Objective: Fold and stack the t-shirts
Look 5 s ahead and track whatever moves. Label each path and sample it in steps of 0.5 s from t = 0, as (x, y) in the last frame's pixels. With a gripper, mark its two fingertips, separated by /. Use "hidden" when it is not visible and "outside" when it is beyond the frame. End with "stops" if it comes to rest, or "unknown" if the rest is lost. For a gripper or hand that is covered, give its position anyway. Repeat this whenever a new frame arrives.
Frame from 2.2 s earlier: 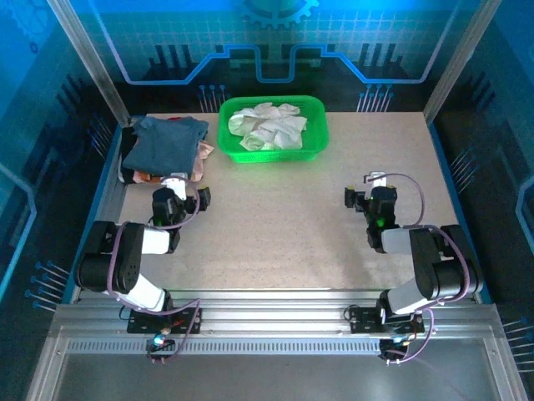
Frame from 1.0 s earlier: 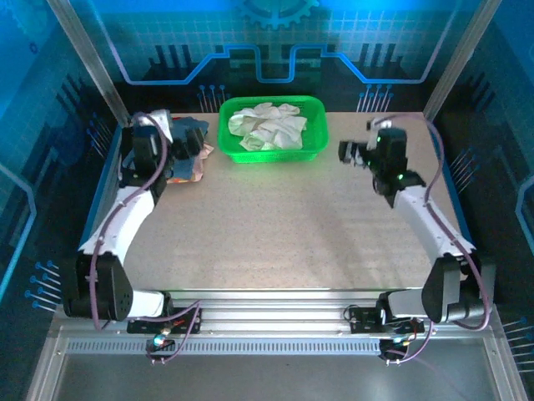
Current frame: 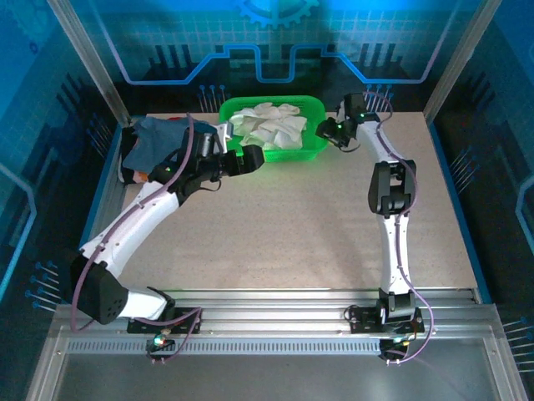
green plastic basket: (273, 129) (275, 154) (280, 183) (316, 170) (383, 143) (406, 141) stops
white t-shirt: (268, 127) (272, 153) (276, 181) (272, 151) (260, 125) (269, 195) (287, 216) (287, 216) (287, 216) (286, 216) (283, 198)
robot's left gripper: (236, 161)/(261, 156) (251, 149)/(278, 144) (274, 194)/(296, 196) (281, 145)/(284, 144) (250, 108)/(253, 107) (266, 178)/(269, 177) (242, 174)/(263, 159) (230, 212)/(248, 198) (251, 186)/(269, 175) (268, 178)/(270, 177) (252, 146)/(253, 146)
robot's right gripper: (317, 134)/(325, 139) (326, 169)/(328, 170) (327, 205)/(330, 206) (356, 193)/(358, 196) (396, 180)/(396, 183) (408, 177)/(408, 186) (392, 161)/(406, 187) (301, 215)/(325, 216) (295, 227)/(315, 224) (305, 215)/(310, 215) (322, 180)/(322, 180)

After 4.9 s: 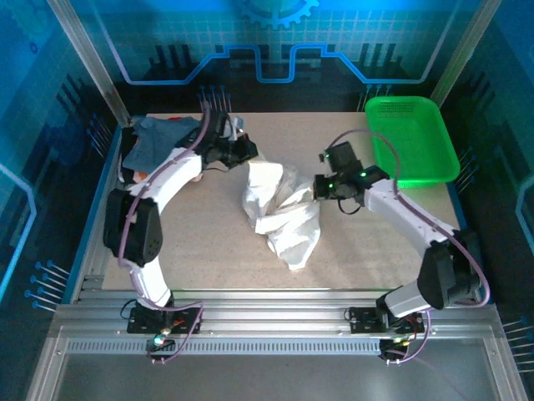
white t-shirt: (284, 211) (279, 117) (291, 114) (299, 132) (290, 97) (281, 151) (278, 169) (276, 181) (274, 192) (271, 196) (270, 196)
robot's left gripper: (257, 154)/(258, 154) (207, 63)/(207, 63) (181, 48)/(181, 48) (202, 49)/(202, 48) (204, 20)/(205, 20) (239, 144)/(239, 144) (206, 217)/(233, 207) (188, 259)/(212, 240) (192, 275)/(205, 262) (195, 272)/(195, 272) (194, 271)/(194, 271)
robot's right gripper: (318, 189)/(318, 189) (374, 87)/(374, 87) (411, 85)/(412, 85) (397, 81)/(397, 81) (396, 59)/(396, 59) (380, 157)/(380, 157) (371, 213)/(392, 222) (362, 224)/(380, 239) (364, 212)/(374, 229) (364, 212)/(366, 215) (357, 213)/(365, 224)

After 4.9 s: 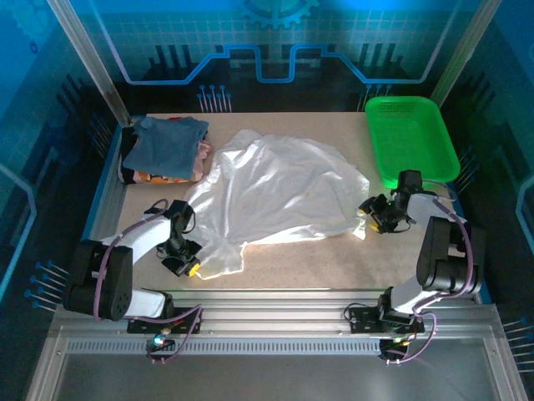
white t-shirt: (270, 196) (270, 196) (272, 195) (272, 196) (273, 197) (273, 197) (273, 196) (274, 195) (275, 197) (276, 205) (278, 209)
robot's left gripper: (194, 272)/(195, 271) (194, 271)/(194, 271) (194, 271)/(195, 271) (195, 271)/(196, 271) (196, 271)/(196, 271) (195, 271)/(196, 271) (195, 270)/(195, 270) (204, 236)/(205, 235) (194, 246)/(194, 246) (185, 278)/(198, 261) (171, 256)/(192, 231)
robot's right gripper: (361, 212)/(370, 223) (366, 203)/(366, 203) (376, 201)/(377, 201) (379, 217)/(391, 224) (365, 216)/(372, 222) (366, 218)/(373, 223) (369, 222)/(369, 222) (376, 214)/(376, 214) (381, 220)/(381, 220) (380, 247)/(388, 252) (379, 223)/(403, 241)

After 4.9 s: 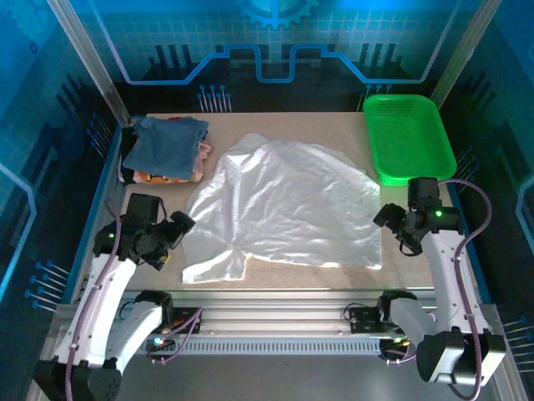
white t-shirt: (278, 209) (278, 209) (278, 209) (279, 207) (279, 204) (282, 198) (285, 192) (285, 189) (287, 185) stops
robot's left gripper: (169, 254)/(190, 227) (179, 276)/(199, 252) (187, 281)/(202, 262) (201, 267)/(201, 267) (197, 247)/(197, 247) (200, 212)/(200, 211) (204, 193)/(204, 193) (208, 184)/(208, 184) (214, 173)/(214, 173) (208, 171)/(232, 159) (195, 215)/(215, 199)
robot's right gripper: (382, 222)/(406, 240) (370, 249)/(390, 266) (366, 259)/(379, 272) (369, 253)/(369, 253) (374, 248)/(374, 248) (377, 240)/(377, 240) (380, 232)/(380, 232) (381, 221)/(381, 222) (382, 209)/(382, 209) (372, 190)/(389, 197) (365, 225)/(380, 236)

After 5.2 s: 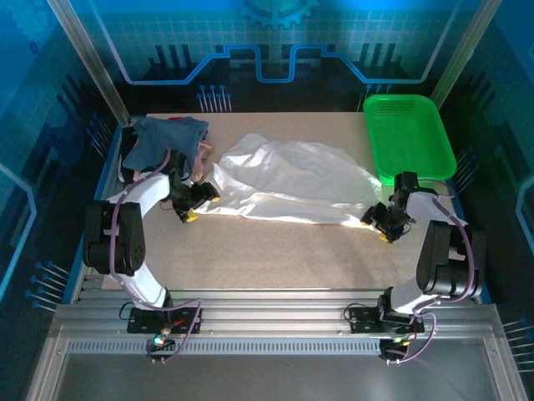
white t-shirt: (287, 184) (288, 185) (289, 194) (288, 213) (289, 215) (289, 215) (289, 215) (289, 214) (289, 214) (292, 209) (289, 200)
robot's left gripper: (197, 215)/(216, 201) (198, 213)/(200, 211) (194, 224)/(194, 223) (191, 250)/(197, 245) (199, 236)/(213, 224) (235, 244)/(244, 235) (241, 243)/(244, 240) (250, 222)/(250, 222) (248, 208)/(248, 208) (243, 204)/(243, 203) (241, 191)/(241, 191)
robot's right gripper: (365, 224)/(378, 235) (375, 221)/(377, 222) (383, 229)/(384, 229) (385, 252)/(390, 255) (358, 225)/(382, 237) (329, 224)/(355, 229) (324, 224)/(349, 229) (314, 239)/(335, 240) (331, 235)/(336, 235) (345, 222)/(352, 223) (350, 208)/(363, 211)

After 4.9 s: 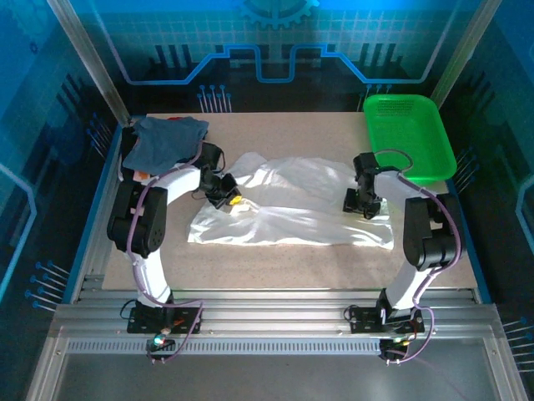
white t-shirt: (290, 202) (286, 194) (287, 191) (287, 191) (290, 192) (293, 193) (298, 210) (299, 217) stops
robot's left gripper: (238, 200)/(239, 199) (244, 175)/(244, 174) (250, 167)/(250, 167) (248, 177)/(264, 166) (210, 188)/(225, 176) (204, 218)/(209, 214) (209, 244)/(214, 240) (206, 250)/(224, 233) (214, 226)/(230, 208) (218, 224)/(230, 209) (221, 218)/(225, 213)
robot's right gripper: (349, 211)/(360, 213) (346, 202)/(364, 205) (341, 222)/(358, 223) (340, 225)/(357, 226) (316, 221)/(330, 220) (324, 226)/(333, 224) (340, 236)/(349, 233) (338, 239)/(355, 234) (323, 222)/(346, 217) stops

